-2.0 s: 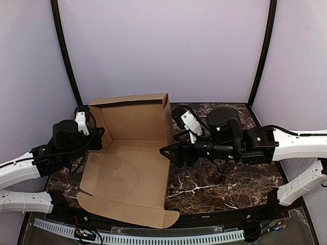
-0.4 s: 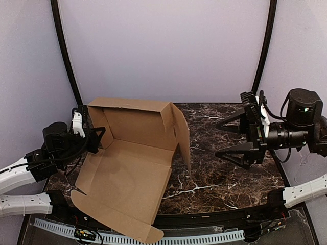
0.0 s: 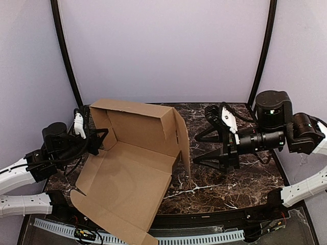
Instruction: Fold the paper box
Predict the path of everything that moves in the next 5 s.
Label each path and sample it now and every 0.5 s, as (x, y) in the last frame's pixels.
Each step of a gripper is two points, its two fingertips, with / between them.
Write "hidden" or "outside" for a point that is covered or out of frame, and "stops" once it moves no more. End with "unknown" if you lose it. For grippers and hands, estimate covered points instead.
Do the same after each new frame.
brown cardboard box: (132, 164) (128, 165) (126, 162) (126, 163) (129, 160) (133, 159) (139, 161) (145, 162) (149, 163) stops
robot's left gripper: (107, 130)/(107, 130) (108, 130)/(108, 130) (104, 131)/(104, 131) (103, 134)/(103, 134) (101, 135)/(101, 135) (102, 137)/(102, 137) (107, 140)/(107, 140) (108, 141)/(109, 141) (112, 148)/(112, 148) stops
robot's right gripper: (194, 161)/(195, 140) (172, 163)/(175, 141) (157, 150)/(168, 132) (149, 138)/(165, 125) (154, 134)/(166, 126) (157, 127)/(166, 123) (161, 127)/(173, 123) (165, 130)/(177, 126) (168, 132)/(180, 128) (167, 130)/(182, 124) (165, 128)/(181, 122)

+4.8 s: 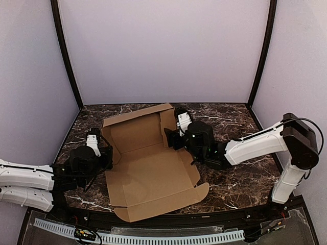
brown cardboard box: (150, 164) (150, 164) (151, 163) (155, 168) (160, 173) (162, 174) (165, 174) (168, 178) (168, 183) (168, 189) (168, 190)
robot's left gripper: (112, 147)/(112, 147) (112, 147)/(112, 147) (113, 147)/(113, 147) (115, 149)/(118, 150) (114, 152)/(121, 153) (118, 151)/(127, 154) (128, 136)/(135, 141) (123, 142)/(130, 147) (127, 128)/(135, 134) (166, 133)/(168, 135) (175, 132)/(176, 133)
robot's right gripper: (166, 129)/(182, 123) (166, 128)/(177, 123) (173, 123)/(174, 123) (176, 124)/(176, 124) (175, 132)/(176, 132) (178, 134)/(178, 134) (183, 132)/(183, 132) (183, 137)/(184, 137) (179, 141)/(179, 141) (174, 146)/(175, 146) (174, 147)/(174, 147)

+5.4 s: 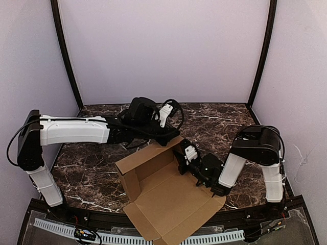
robot's left gripper: (179, 134)/(179, 134) (180, 136)/(180, 136) (178, 136)/(178, 136) (178, 136)/(179, 137) (179, 139)/(181, 140) (181, 139)/(182, 139) (180, 140)/(180, 141) stops
robot's right gripper: (173, 151)/(175, 149) (173, 156)/(180, 151) (175, 151)/(183, 145) (178, 147)/(178, 146) (178, 147)/(178, 146) (178, 147)/(179, 146) (175, 149)/(181, 144) (173, 152)/(180, 147) (176, 152)/(177, 151) (174, 152)/(180, 149) (176, 150)/(176, 150)

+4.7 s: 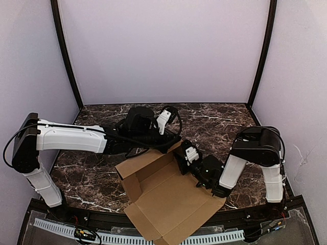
brown cardboard box: (169, 192) (169, 192) (166, 192) (163, 191) (162, 191) (162, 191) (162, 191) (164, 190) (165, 187) (155, 183) (153, 183)
robot's left gripper: (179, 141)/(179, 141) (179, 141)/(180, 141) (179, 141)/(179, 141) (176, 138)/(178, 139) (148, 125)/(155, 128) (109, 155)/(114, 156) (107, 181)/(107, 181) (117, 186)/(118, 186) (121, 170)/(123, 170) (127, 156)/(128, 156) (120, 154)/(126, 156)
robot's right gripper: (174, 152)/(181, 147) (173, 153)/(181, 147) (174, 158)/(192, 145) (170, 183)/(187, 164) (179, 173)/(197, 154) (188, 154)/(205, 140) (195, 160)/(211, 150) (200, 167)/(214, 160) (196, 178)/(208, 171) (189, 197)/(202, 189) (199, 192)/(214, 181)

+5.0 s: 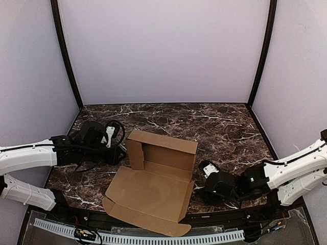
brown cardboard box: (153, 183) (153, 183) (153, 183) (155, 182) (158, 182) (155, 182) (156, 181) (157, 181) (159, 182) (154, 187) (151, 189)
robot's left gripper: (120, 154)/(126, 155) (120, 157)/(135, 163) (123, 153)/(138, 159) (131, 152)/(144, 157) (139, 154)/(141, 155) (140, 152)/(143, 153) (144, 150)/(149, 152) (149, 151)/(149, 151) (153, 150)/(153, 151) (154, 158)/(154, 159) (155, 161)/(155, 161)
robot's right gripper: (198, 192)/(213, 182) (199, 166)/(216, 154) (188, 136)/(206, 121) (182, 132)/(198, 116) (184, 132)/(201, 117) (185, 135)/(201, 121) (185, 138)/(201, 123) (186, 141)/(202, 127) (184, 139)/(200, 125) (168, 130)/(177, 122) (154, 127)/(154, 127)

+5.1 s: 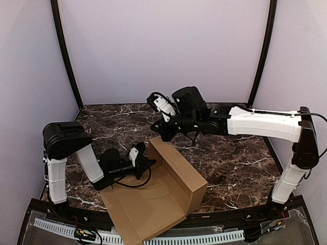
robot's left gripper: (155, 161)/(155, 161) (155, 161)/(156, 162) (155, 161)/(158, 166) (159, 160)/(159, 161) (157, 156)/(160, 160) (159, 152)/(162, 157) (163, 153)/(163, 153) stops
robot's right gripper: (152, 128)/(152, 128) (149, 138)/(149, 138) (149, 139)/(149, 139) (151, 138)/(152, 138) (151, 140)/(151, 140) (153, 141)/(153, 141) (154, 143)/(154, 143) (156, 144)/(156, 143) (164, 140)/(164, 140) (166, 145)/(167, 144) (174, 144)/(188, 132)

